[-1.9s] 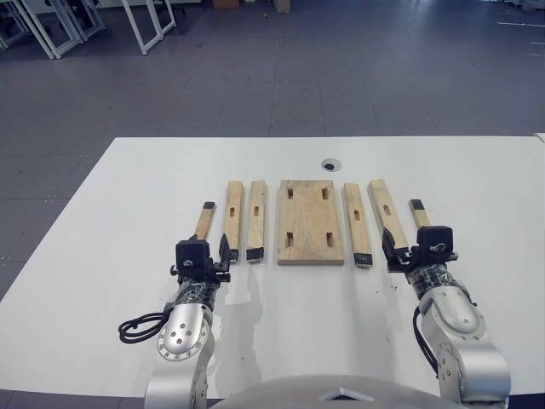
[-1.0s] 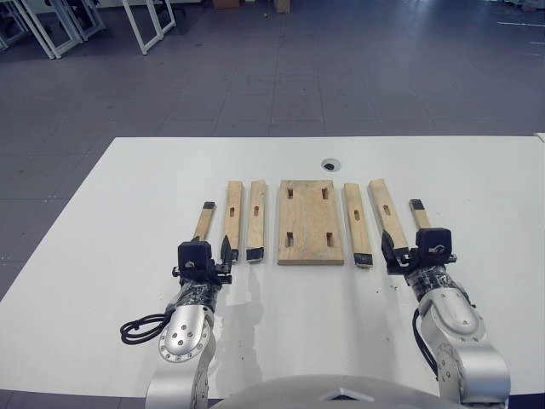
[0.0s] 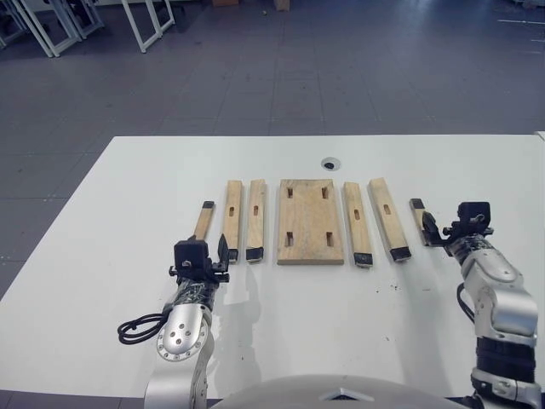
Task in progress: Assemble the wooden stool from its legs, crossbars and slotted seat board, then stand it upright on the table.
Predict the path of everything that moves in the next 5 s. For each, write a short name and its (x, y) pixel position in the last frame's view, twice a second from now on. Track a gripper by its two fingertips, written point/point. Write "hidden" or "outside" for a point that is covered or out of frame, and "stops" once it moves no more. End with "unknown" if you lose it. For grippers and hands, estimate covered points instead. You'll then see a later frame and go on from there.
short wooden crossbar with black ends: (422, 222) (422, 222) (425, 217) (418, 193) (322, 185) (291, 195) (285, 200) (282, 196) (237, 185) (214, 191) (221, 186)
left gripper: (193, 235)/(223, 233) (196, 234)/(225, 232) (206, 227)/(233, 226) (241, 203)/(261, 203) (273, 191)/(282, 189) (277, 187)/(283, 184) (277, 180)/(283, 178) (274, 173)/(279, 172) (226, 159)/(235, 162) (201, 164)/(213, 170) (207, 159)/(219, 165)
right gripper: (425, 212)/(462, 210) (418, 224)/(445, 221) (417, 228)/(435, 225) (415, 208)/(430, 205) (328, 205)/(342, 197) (299, 215)/(311, 205) (293, 219)/(305, 208) (289, 224)/(307, 206) (307, 233)/(336, 211) (321, 235)/(355, 213) (320, 235)/(355, 213)

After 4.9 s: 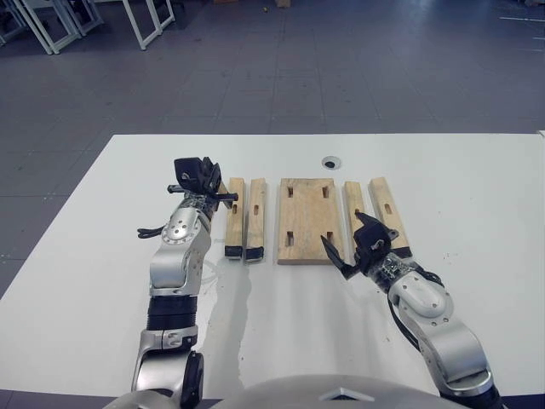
short wooden crossbar with black ends: (220, 186) (224, 189) (213, 198) (213, 211) (213, 219) (212, 218) (211, 217) (212, 218) (213, 219) (215, 203) (221, 162)
slotted wooden stool leg: (235, 218) (235, 217) (226, 222) (226, 238) (226, 247) (225, 247) (225, 247) (225, 247) (225, 247) (234, 230) (255, 186)
left gripper: (206, 158)/(218, 164) (212, 164)/(223, 169) (202, 175)/(212, 178) (204, 188)/(215, 191) (198, 180)/(214, 183) (181, 142)/(205, 141) (170, 122)/(200, 120) (183, 180)/(215, 179) (196, 237)/(230, 237) (215, 257)/(244, 257) (240, 220)/(259, 219)
right gripper: (320, 235)/(355, 213) (320, 233)/(354, 211) (320, 233)/(354, 210) (321, 233)/(354, 210) (322, 232)/(355, 210) (323, 231)/(357, 210) (325, 231)/(359, 210) (326, 233)/(361, 212) (328, 235)/(363, 214) (327, 226)/(357, 208) (322, 197)/(340, 191)

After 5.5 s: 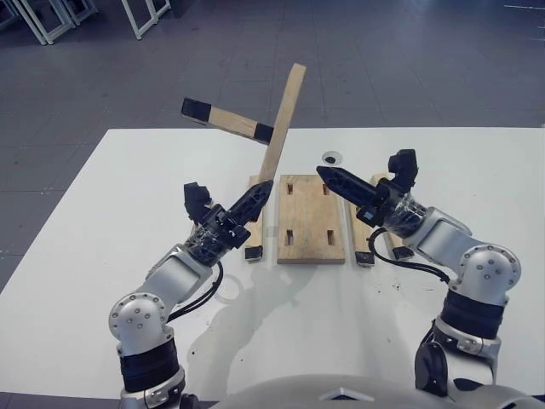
short wooden crossbar with black ends: (227, 121) (253, 129) (276, 135) (291, 133) (334, 126) (354, 124) (342, 150) (308, 189) (306, 189) (311, 191) (309, 187)
slotted wooden stool leg: (277, 143) (308, 150) (334, 158) (344, 164) (377, 158) (392, 148) (382, 170) (349, 200) (348, 195) (353, 194) (351, 188)
slotted wooden seat board: (309, 222) (309, 222) (309, 222) (309, 222) (309, 222) (306, 230) (290, 264) (288, 272) (291, 274) (293, 273) (295, 266)
left gripper: (266, 182)/(273, 181) (280, 201)/(288, 201) (291, 216)/(299, 217) (282, 215)/(293, 221) (257, 211)/(280, 227) (272, 229)/(286, 251) (261, 253)/(266, 287) (258, 252)/(260, 295) (258, 251)/(260, 292) (259, 250)/(263, 288) (261, 250)/(267, 283)
right gripper: (317, 169)/(324, 175) (312, 156)/(317, 164) (309, 147)/(313, 157) (320, 152)/(323, 159) (354, 147)/(357, 153) (364, 144)/(373, 141) (352, 172)/(363, 167) (323, 209)/(335, 199) (323, 208)/(336, 193) (328, 212)/(341, 196) (328, 216)/(342, 199)

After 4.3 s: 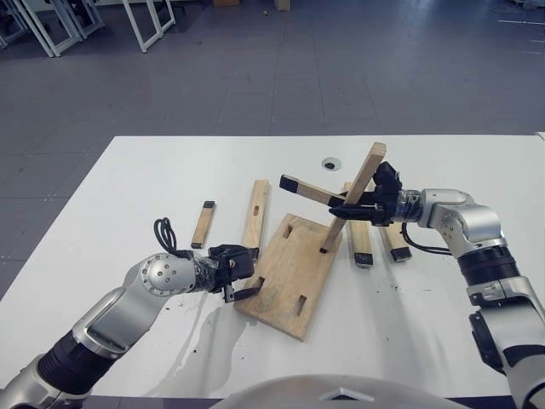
short wooden crossbar with black ends: (313, 193) (310, 189) (307, 185) (305, 183) (304, 184) (308, 182) stops
slotted wooden stool leg: (353, 197) (351, 191) (349, 184) (348, 182) (346, 184) (350, 181) (350, 181) (350, 181) (351, 178) stops
slotted wooden seat board: (292, 275) (294, 269) (297, 263) (298, 259) (297, 260) (301, 258) (301, 258) (303, 259) (307, 259) (312, 258) (312, 258)
slotted wooden stool leg: (389, 219) (389, 219) (389, 219) (389, 219) (389, 219) (389, 219) (389, 219) (403, 212) (334, 187) (243, 158) (238, 157)
left gripper: (258, 251)/(261, 290) (260, 250)/(265, 285) (262, 250)/(270, 281) (263, 251)/(273, 278) (261, 253)/(272, 279) (262, 253)/(278, 275) (232, 230)/(258, 252) (242, 257)/(262, 280) (263, 217)/(267, 234) (285, 161)/(271, 170) (279, 156)/(267, 159)
right gripper: (329, 210)/(341, 195) (328, 214)/(341, 198) (327, 218)/(342, 200) (329, 174)/(350, 162) (333, 59)/(368, 61) (451, 4)/(490, 13) (381, 250)/(413, 246) (401, 229)/(422, 226) (364, 216)/(376, 206) (313, 204)/(316, 186) (306, 206)/(310, 188)

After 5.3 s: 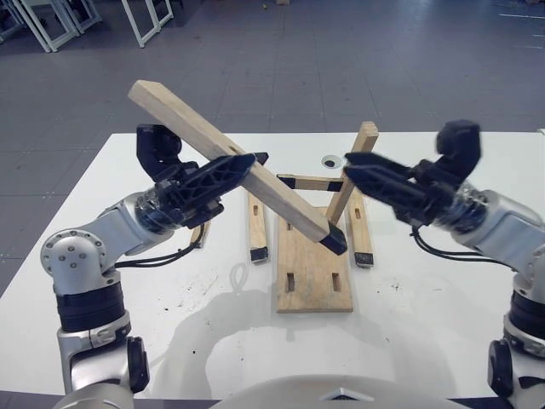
short wooden crossbar with black ends: (310, 182) (310, 183) (314, 199) (317, 202) (317, 202) (315, 197) (312, 190) stops
slotted wooden seat board: (312, 258) (312, 258) (330, 275) (338, 276) (341, 274) (338, 269) (333, 262) (330, 258) (330, 258) (325, 259) (321, 260)
slotted wooden stool leg: (238, 166) (207, 138) (223, 195) (251, 208) (270, 209) (275, 203) (275, 197) (275, 194) (276, 194) (272, 193) (271, 189)
left gripper: (267, 156)/(256, 158) (229, 136)/(235, 132) (249, 196)/(256, 210) (269, 206)/(279, 219) (284, 207)/(294, 223) (288, 202)/(298, 219) (287, 197)/(296, 213) (287, 195)/(296, 210) (288, 196)/(297, 211) (284, 194)/(292, 210) (283, 191)/(290, 210)
right gripper: (344, 170)/(346, 155) (336, 284)/(354, 256) (366, 294)/(375, 262) (373, 287)/(375, 257) (374, 283)/(375, 254) (362, 259)/(367, 234) (344, 221)/(355, 204) (338, 207)/(352, 194) (348, 227)/(360, 216) (348, 210)/(360, 200) (339, 228)/(348, 217)

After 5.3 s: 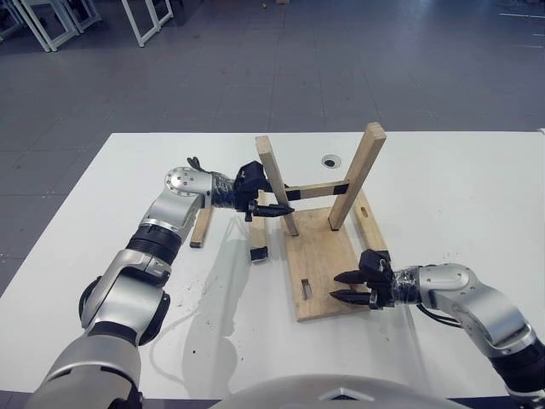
short wooden crossbar with black ends: (203, 225) (203, 225) (203, 225) (207, 224) (206, 226) (246, 216) (260, 213) (262, 212) (327, 210) (378, 202) (381, 184)
left gripper: (288, 187)/(295, 210) (242, 208)/(259, 221) (196, 228)/(223, 232) (196, 233)/(216, 233) (197, 237)/(211, 236) (231, 232)/(247, 236) (246, 229)/(262, 235) (248, 228)/(264, 234) (236, 232)/(260, 238) (228, 236)/(258, 240) (229, 237)/(259, 239)
right gripper: (330, 293)/(334, 279) (325, 281)/(331, 267) (320, 268)/(328, 255) (318, 258)/(327, 245) (314, 240)/(324, 229) (280, 208)/(291, 203) (252, 188)/(270, 185) (256, 181)/(269, 175) (328, 185)/(340, 179) (380, 183)/(392, 176) (381, 167)/(392, 161)

